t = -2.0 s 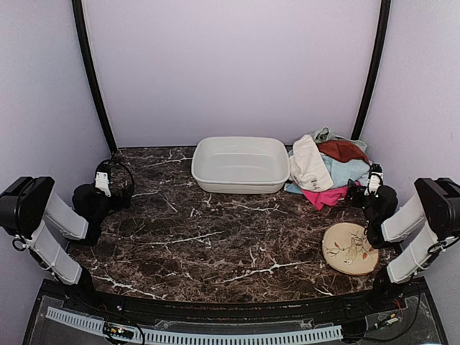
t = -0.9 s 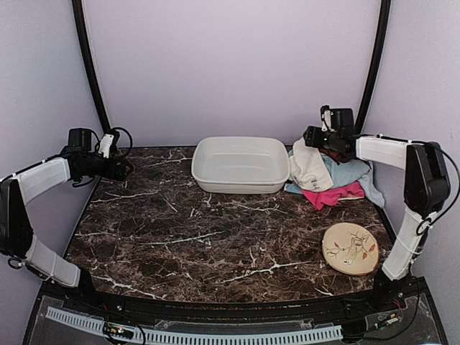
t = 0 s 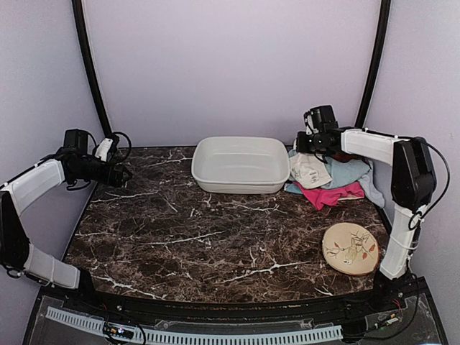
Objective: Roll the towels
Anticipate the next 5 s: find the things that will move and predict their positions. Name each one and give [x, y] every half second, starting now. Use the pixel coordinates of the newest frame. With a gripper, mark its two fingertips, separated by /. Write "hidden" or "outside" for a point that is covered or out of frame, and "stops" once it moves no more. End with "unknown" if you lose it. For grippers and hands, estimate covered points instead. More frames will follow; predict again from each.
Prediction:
cream embroidered towel: [310, 167] [280, 142] [199, 156] [191, 197] [198, 215] [205, 231] [213, 248] [212, 247] [195, 226] [164, 226] [162, 226]
robot's left gripper: [112, 169]/[131, 175] [114, 171]/[132, 177] [114, 170]/[132, 175] [112, 168]/[130, 174] [132, 180]/[148, 196] [168, 205]/[178, 224] [186, 199]/[195, 212] [189, 212]/[190, 213] [160, 165]/[161, 166] [132, 192]/[132, 193] [128, 188]/[128, 188]
robot's right gripper: [299, 145]/[300, 145] [272, 111]/[273, 111] [197, 112]/[197, 112] [171, 169]/[171, 169] [227, 228]/[233, 224] [255, 237]/[267, 230] [263, 244]/[274, 239] [260, 237]/[268, 234] [248, 222]/[254, 219] [209, 235]/[223, 228] [216, 221]/[230, 215]

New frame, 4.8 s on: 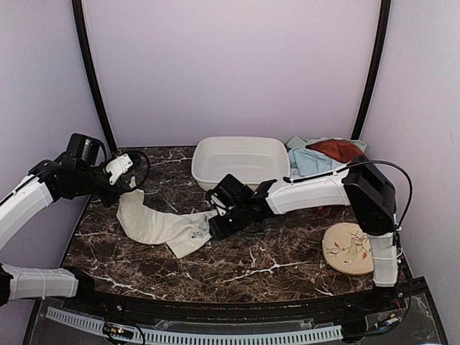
cream embroidered towel: [162, 226] [162, 226] [162, 227] [159, 229] [159, 231] [162, 231] [166, 226] [181, 226] [188, 249] [190, 254] [188, 248]
robot's left gripper: [128, 187]/[129, 188] [125, 190]/[126, 191] [123, 191]/[124, 192] [114, 193]/[115, 193] [113, 201]/[113, 202] [114, 203]/[115, 204] [111, 195]/[111, 195] [108, 193]/[117, 204] [121, 206]/[129, 218] [131, 213]/[137, 221] [138, 208]/[139, 209]
robot's right gripper: [211, 233]/[225, 226] [206, 211]/[218, 207] [213, 218]/[213, 218] [226, 191]/[226, 191] [196, 212]/[208, 208] [202, 219]/[210, 215] [215, 207]/[215, 207] [232, 210]/[232, 210] [235, 262]/[235, 262] [239, 270]/[239, 270] [237, 277]/[237, 277]

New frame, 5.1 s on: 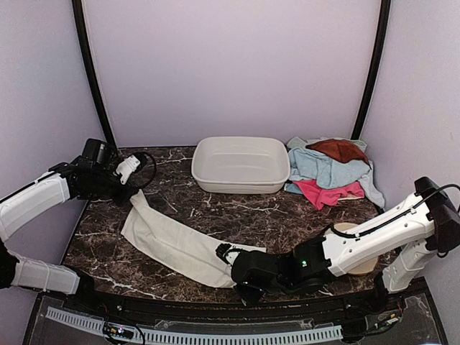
cream embroidered towel: [187, 245] [194, 247] [195, 249] [194, 246] [196, 219] [197, 197] [185, 240] [181, 256] [181, 257] [181, 257] [182, 250]
robot's left gripper: [137, 190]/[137, 191] [131, 186]/[132, 186] [130, 186]/[130, 186] [128, 187]/[128, 187] [118, 171]/[119, 171] [115, 154]/[115, 155] [108, 212]/[110, 216] [109, 208]/[116, 220] [134, 207]/[139, 216] [140, 201]/[144, 209] [143, 208]/[143, 209]
robot's right gripper: [235, 281]/[236, 279] [241, 238]/[260, 227] [244, 256]/[258, 248] [244, 246]/[245, 246] [248, 201]/[248, 201] [254, 182]/[254, 182] [240, 272]/[242, 269] [246, 260]/[263, 246] [254, 260]/[268, 252] [257, 265]/[267, 259] [259, 260]/[260, 260]

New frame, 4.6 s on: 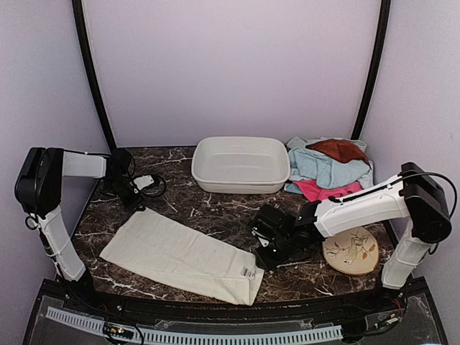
cream embroidered towel: [181, 257] [182, 247] [182, 238] [186, 224] [189, 211] [185, 213] [182, 226] [191, 238] [194, 235] [195, 237] [196, 246]
robot's left gripper: [141, 203]/[145, 209] [142, 208]/[143, 209] [137, 191]/[138, 191] [128, 176]/[129, 177] [117, 170]/[117, 171] [99, 160]/[100, 161] [83, 169]/[83, 170] [114, 199]/[115, 200] [128, 191]/[129, 191] [125, 201]/[126, 202] [123, 211]/[124, 212]
robot's right gripper: [258, 264]/[266, 259] [259, 258]/[259, 258] [263, 241]/[263, 241] [261, 204]/[261, 204] [275, 206]/[275, 206] [280, 205]/[280, 205] [281, 206]/[281, 206] [275, 210]/[275, 210] [267, 201]/[267, 201] [273, 213]/[273, 213] [273, 230]/[273, 230]

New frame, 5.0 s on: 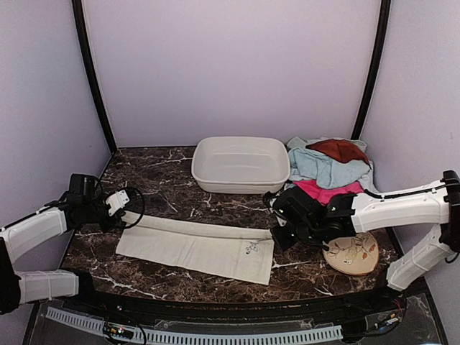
cream embroidered towel: [196, 247] [195, 250] [194, 253] stops
robot's left gripper: [123, 212]/[123, 213] [120, 222]/[121, 222] [119, 228]/[120, 229] [117, 231]/[119, 235] [112, 231]/[116, 245] [120, 220]/[125, 234] [123, 224]/[129, 238] [122, 209]/[130, 226] [121, 219]/[129, 236] [119, 201]/[130, 223] [116, 213]/[126, 236]
robot's right gripper: [274, 232]/[274, 232] [271, 250]/[271, 250] [269, 267]/[269, 267] [268, 278]/[273, 273] [268, 280]/[280, 269] [250, 243]/[258, 241] [267, 249]/[268, 249] [243, 227]/[246, 227] [235, 247]/[236, 247] [240, 232]/[255, 235] [258, 250]/[275, 250]

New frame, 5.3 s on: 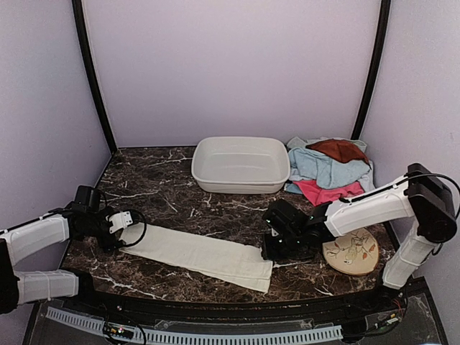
cream embroidered towel: [195, 257] [229, 252] [223, 249] [217, 247] [210, 245] [205, 245] [200, 244] stops
robot's left gripper: [117, 220]/[125, 243] [132, 227]/[138, 253] [125, 211]/[135, 233] [122, 213]/[132, 233] [120, 214]/[130, 234] [120, 213]/[130, 234] [120, 215]/[129, 237] [123, 216]/[131, 237] [156, 219]/[156, 242] [174, 230]/[165, 248] [177, 232]/[170, 243]
robot's right gripper: [264, 254]/[264, 253] [298, 238]/[298, 238] [290, 217]/[291, 216] [238, 224]/[239, 224] [205, 226]/[206, 226] [193, 230]/[193, 230] [174, 224]/[181, 226] [169, 217]/[179, 222] [222, 210]/[230, 213] [223, 228]/[228, 229] [219, 231]/[223, 232]

